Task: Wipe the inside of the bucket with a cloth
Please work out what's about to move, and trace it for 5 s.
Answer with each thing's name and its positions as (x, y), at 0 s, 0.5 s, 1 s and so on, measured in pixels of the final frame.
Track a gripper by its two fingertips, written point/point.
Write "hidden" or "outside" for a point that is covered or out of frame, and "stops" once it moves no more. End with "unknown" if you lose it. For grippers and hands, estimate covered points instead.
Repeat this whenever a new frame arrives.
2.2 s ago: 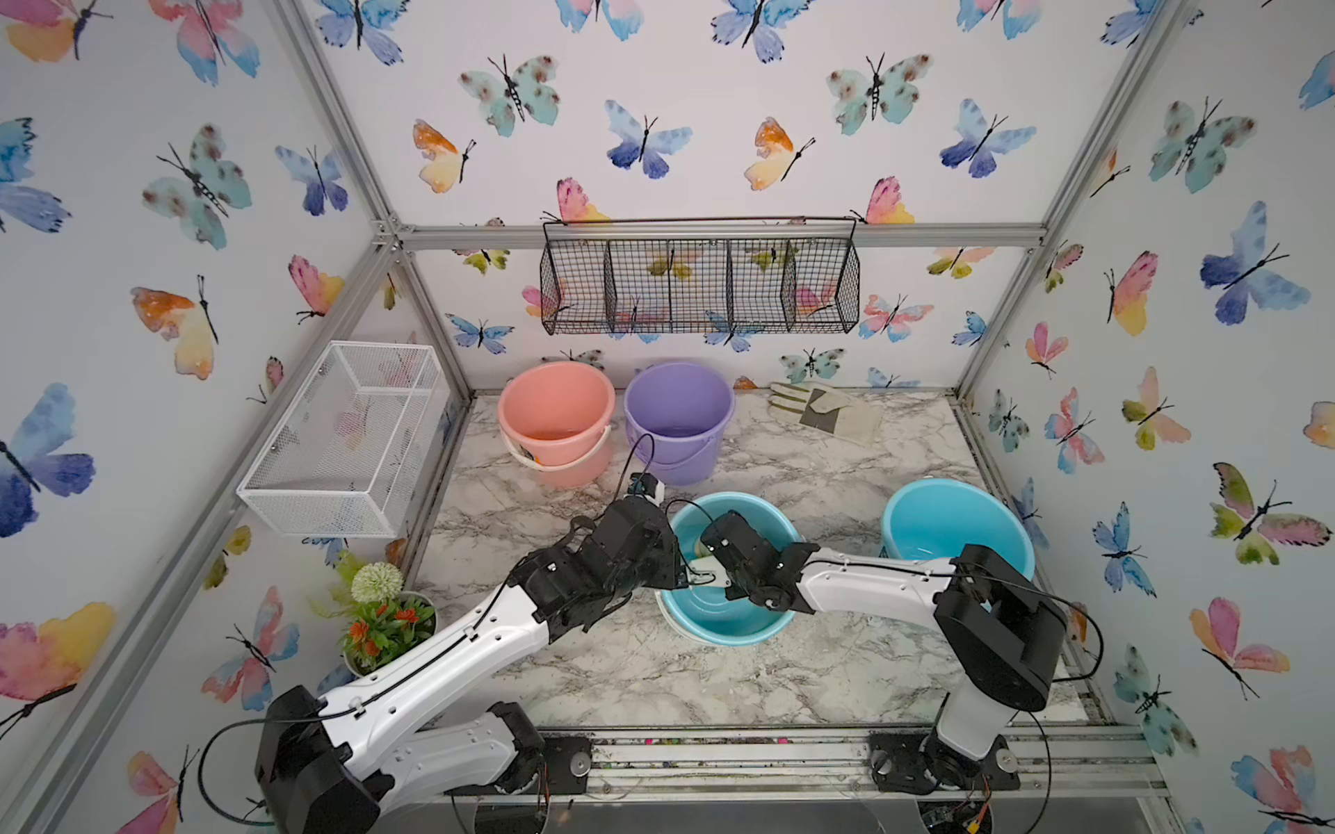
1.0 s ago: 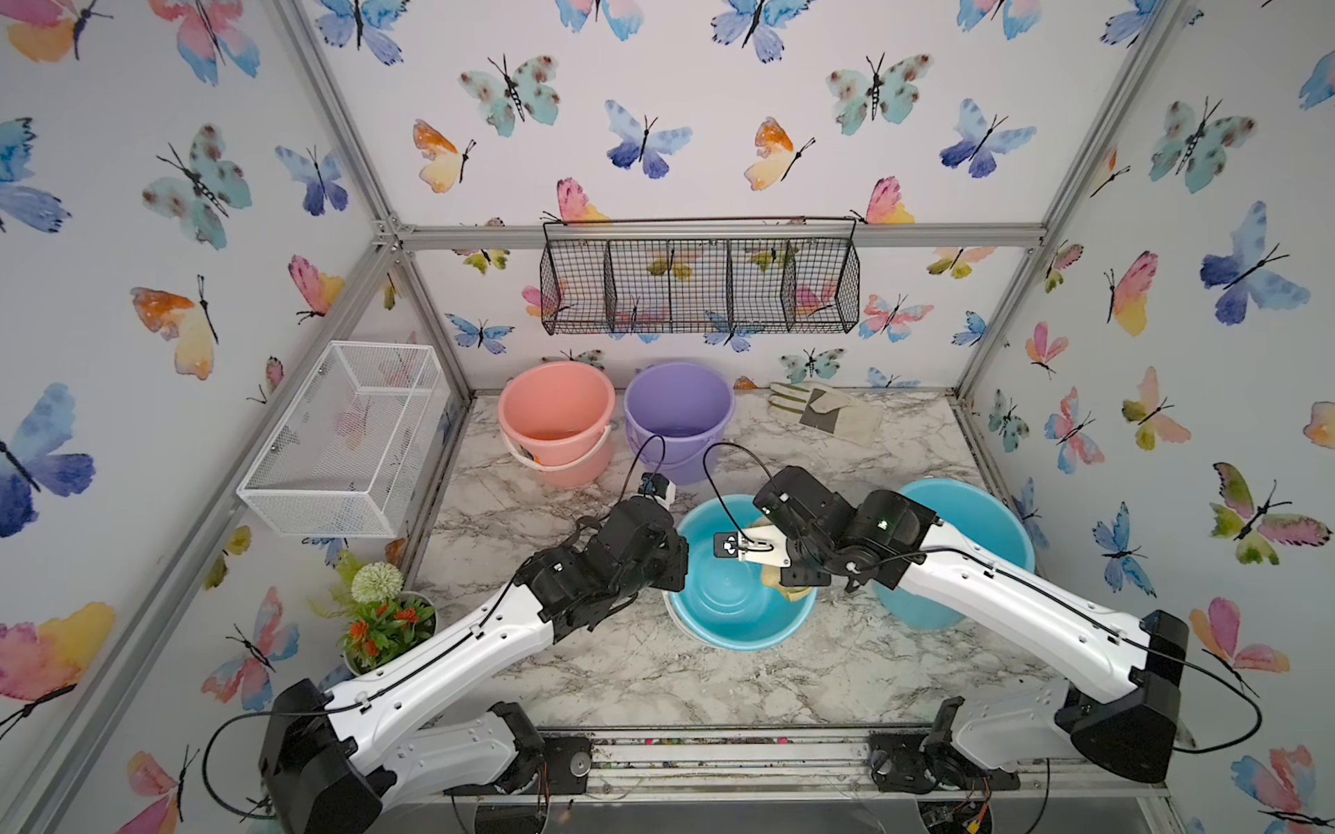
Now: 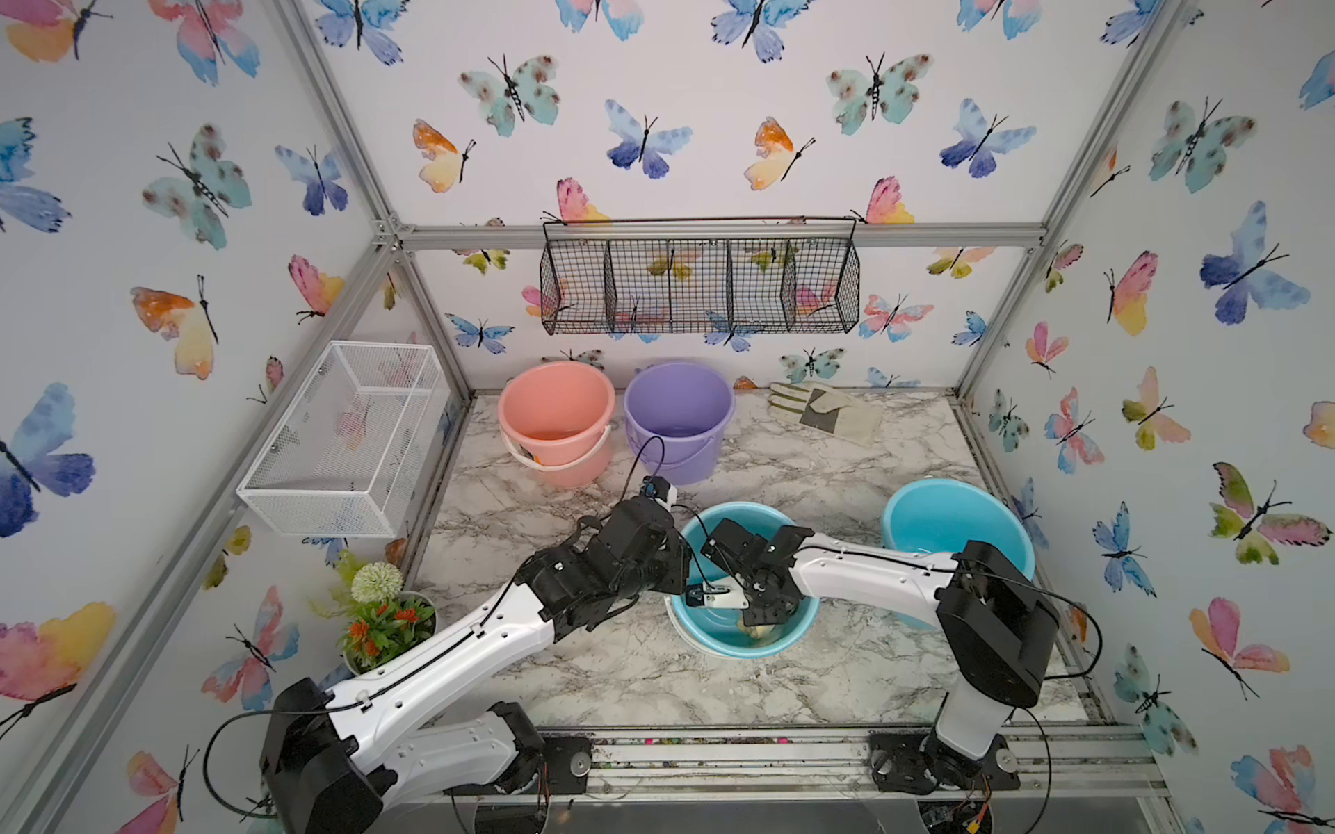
light blue bucket with white handle: (741, 578) (730, 567) (724, 565) (722, 567) (723, 569) (722, 569) stops
yellow cloth: (759, 617) (745, 593) (753, 593) (739, 601) (716, 608) (711, 609) (711, 604) (713, 604) (705, 605) (696, 600) (692, 591)
robot's left gripper: (682, 553)/(687, 554) (669, 543)/(675, 544) (659, 543)/(664, 544) stops
robot's right gripper: (754, 602)/(754, 599) (742, 580)/(743, 576) (749, 586)/(750, 583) (751, 610)/(753, 607) (728, 620)/(730, 618) (714, 615)/(716, 614) (716, 612)/(718, 611) (723, 623)/(726, 622) (705, 622)/(707, 622) (679, 612)/(682, 612) (673, 604)/(676, 604)

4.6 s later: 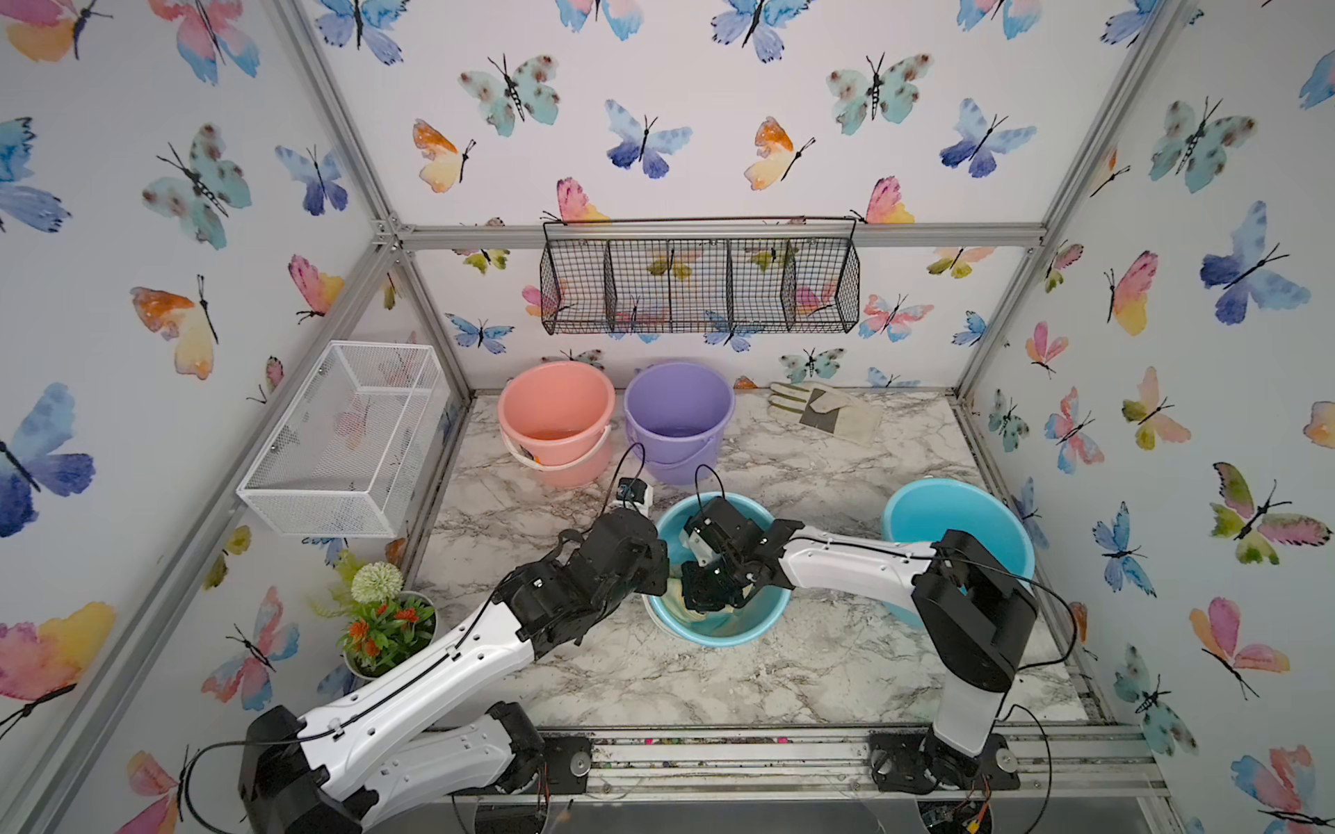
yellow cloth: (695, 598) (691, 590) (695, 589) (697, 578) (689, 580) (688, 580) (694, 573) (706, 549) (722, 526) (721, 552) (714, 589)
robot's right gripper: (676, 609)/(678, 609) (673, 604)/(676, 604) (683, 599)/(685, 599) (669, 578)/(671, 578) (668, 590)/(671, 590) (664, 588)/(666, 588) (686, 584)/(688, 584) (696, 540)/(697, 537) (715, 509)/(716, 505) (772, 563)/(772, 559) (739, 620)/(739, 617)

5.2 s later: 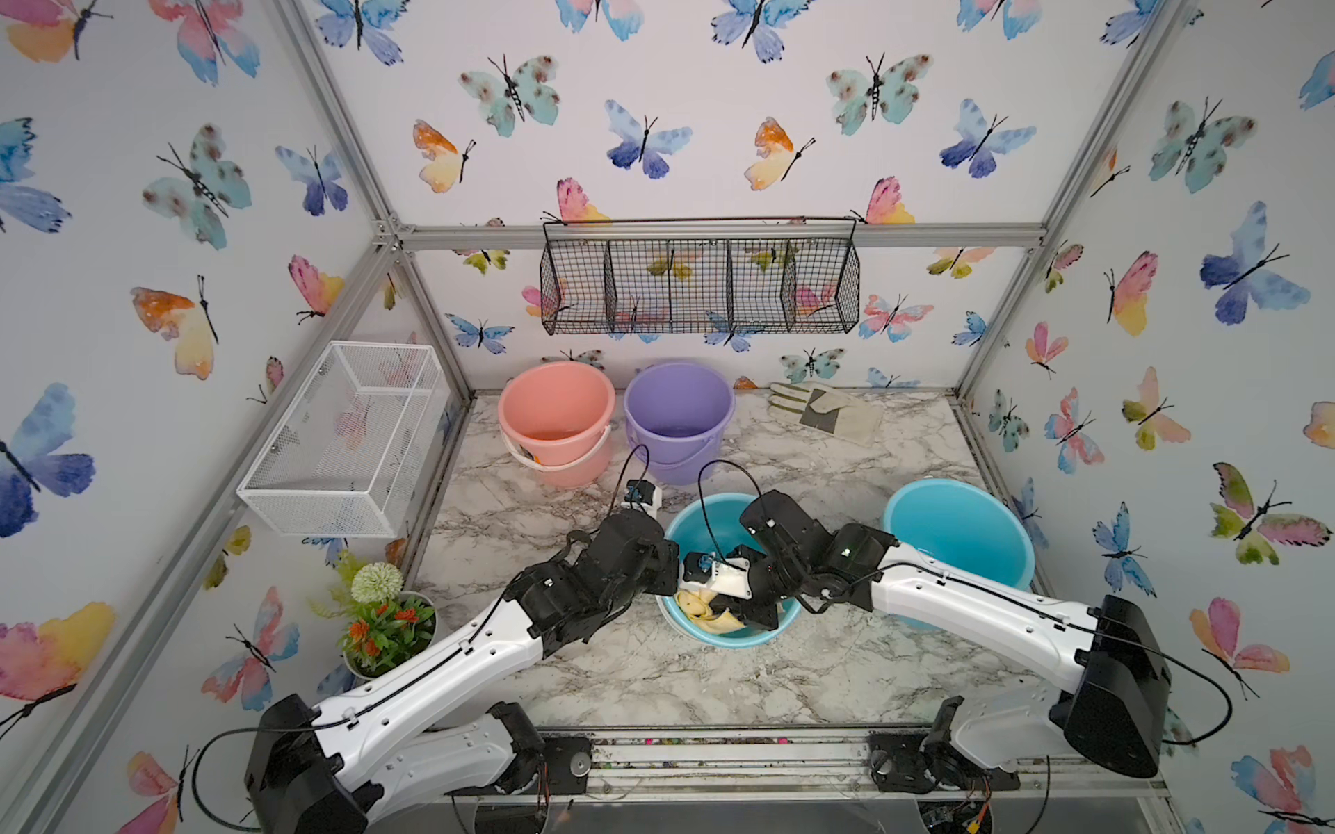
yellow cloth: (711, 605) (702, 565) (718, 520) (748, 568) (730, 608) (695, 592) (699, 548) (719, 527) (741, 559) (724, 629) (693, 618)
robot's right gripper: (708, 610)/(708, 607) (680, 553)/(681, 551) (716, 506)/(717, 503) (752, 538)/(753, 534) (739, 616)/(739, 613) (687, 608)/(687, 604) (666, 546)/(668, 544) (714, 517)/(716, 515) (749, 571)/(749, 568) (726, 643)/(727, 640) (687, 636)/(688, 633)

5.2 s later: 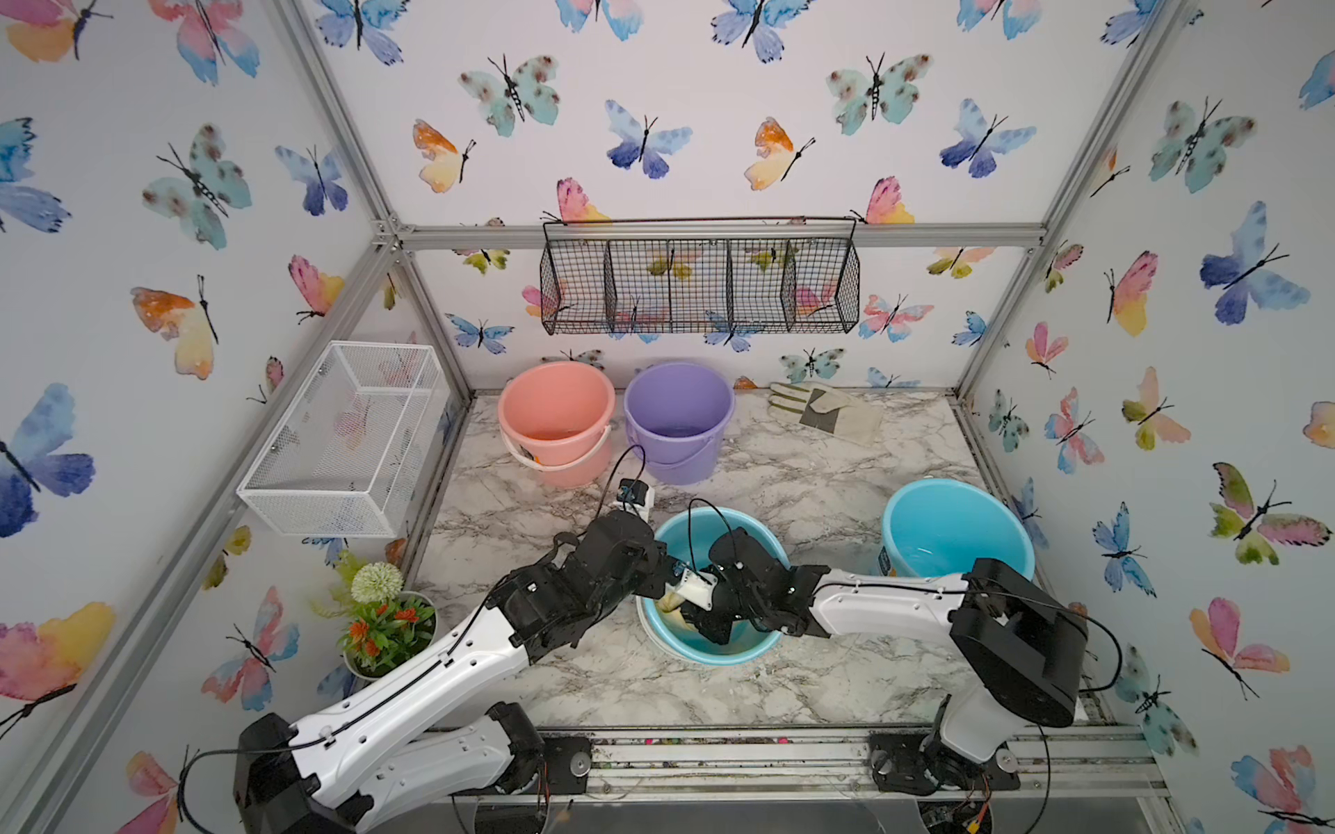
light blue bucket with white handle: (713, 584) (709, 567) (727, 558) (761, 522) (795, 486) (828, 454) (850, 444) (865, 438) (878, 435) stops
yellow cloth: (682, 609) (676, 555) (712, 542) (777, 500) (843, 457) (897, 421) (902, 415) (902, 415) (901, 416) stops
robot's left gripper: (658, 548)/(664, 549) (652, 539)/(658, 539) (659, 538)/(665, 538) (675, 532)/(680, 532) (722, 482)/(727, 482) (779, 424)/(784, 423) (801, 418)/(805, 417) (804, 422)/(812, 419) (815, 403)/(827, 398) (827, 405)/(832, 402) (829, 410)/(839, 404)
robot's right gripper: (672, 615)/(673, 612) (681, 543)/(683, 540) (722, 529)/(724, 527) (789, 479)/(792, 477) (880, 429)/(884, 427) (914, 408)/(918, 407) (915, 403)/(919, 402) (916, 403)/(920, 402) (916, 403)/(921, 402) (912, 406)/(916, 405) (906, 406)/(910, 405)

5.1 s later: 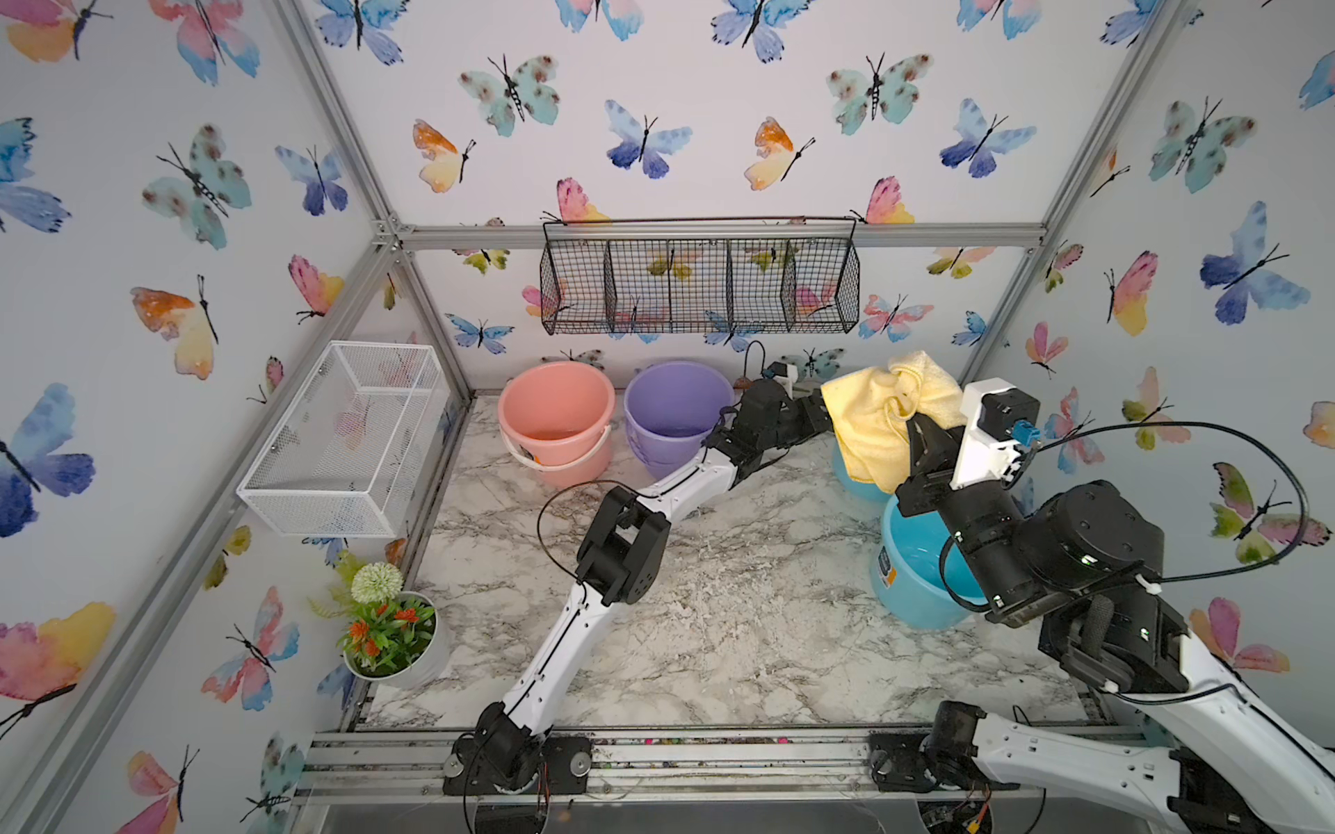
purple bucket: (678, 419) (678, 419) (678, 419) (678, 419) (680, 419) (693, 423) (705, 452) (715, 517) (725, 565) stops
yellow cloth: (891, 419) (876, 427) (807, 467) (801, 484) (797, 484) (792, 488) (776, 493) (746, 500) (724, 532) (722, 584) (727, 588)
robot's left gripper: (823, 408)/(836, 401) (770, 343)/(789, 335) (668, 411)/(689, 405) (626, 452)/(653, 441) (631, 435)/(654, 423) (638, 431)/(653, 423) (650, 429)/(653, 427) (658, 479)/(662, 478) (657, 548)/(662, 548) (671, 546)/(676, 547) (670, 549)/(675, 550)
robot's right gripper: (904, 406)/(908, 405) (889, 416)/(893, 415) (825, 457)/(828, 456) (817, 470)/(820, 469) (814, 471)/(817, 470) (806, 474)/(809, 472) (808, 469)/(811, 468) (793, 461)/(796, 459) (732, 510)/(734, 509) (733, 588)/(736, 586) (736, 583)/(738, 581)

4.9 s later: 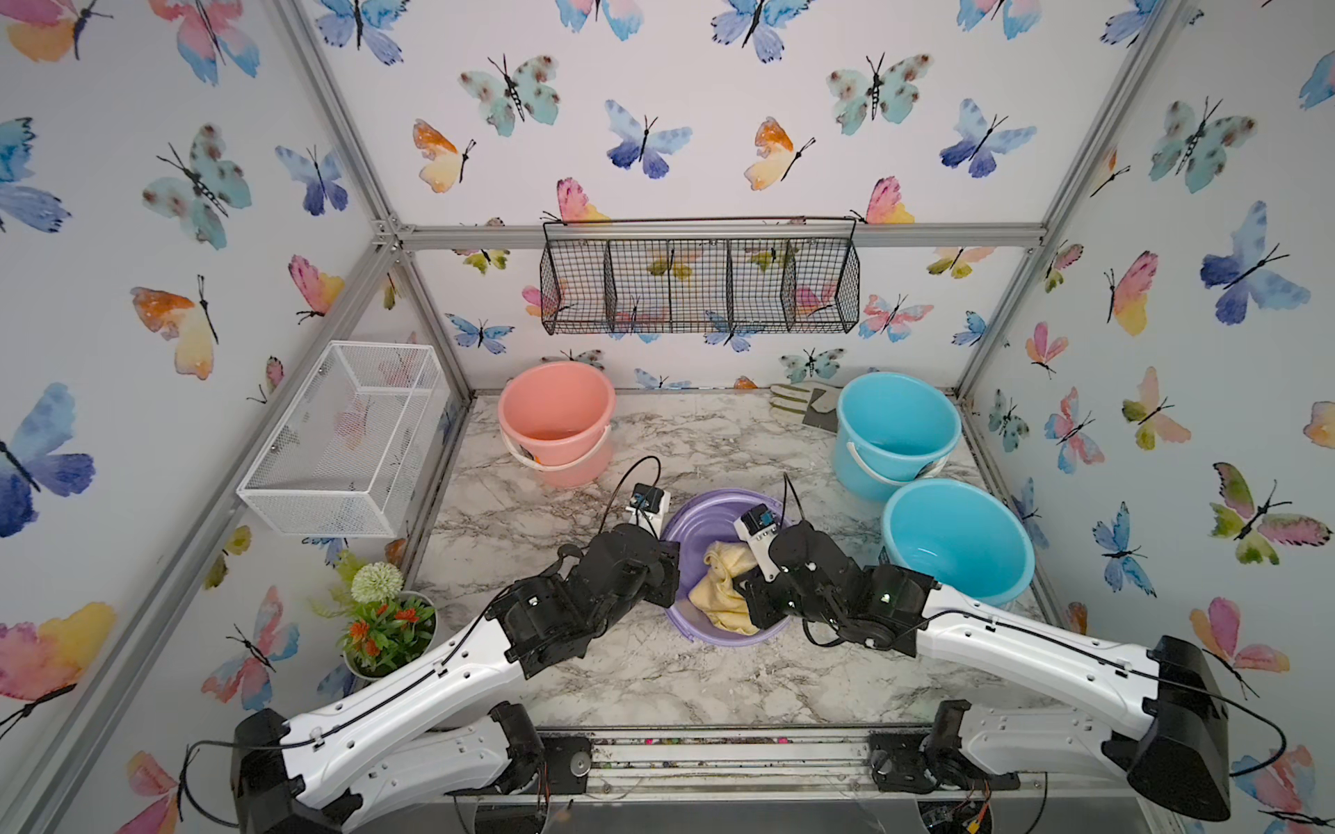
yellow cloth: (728, 588) (724, 586) (705, 586) (713, 548) (718, 577) (707, 611) (690, 596) (688, 569) stops
robot's right gripper: (735, 582)/(737, 581) (732, 588)/(734, 585) (709, 573)/(710, 570) (710, 550)/(710, 547) (712, 564)/(711, 562) (703, 611)/(703, 608) (681, 593)/(683, 590) (688, 548)/(690, 546) (710, 544)/(712, 542) (700, 601)/(702, 599) (674, 588)/(676, 586)

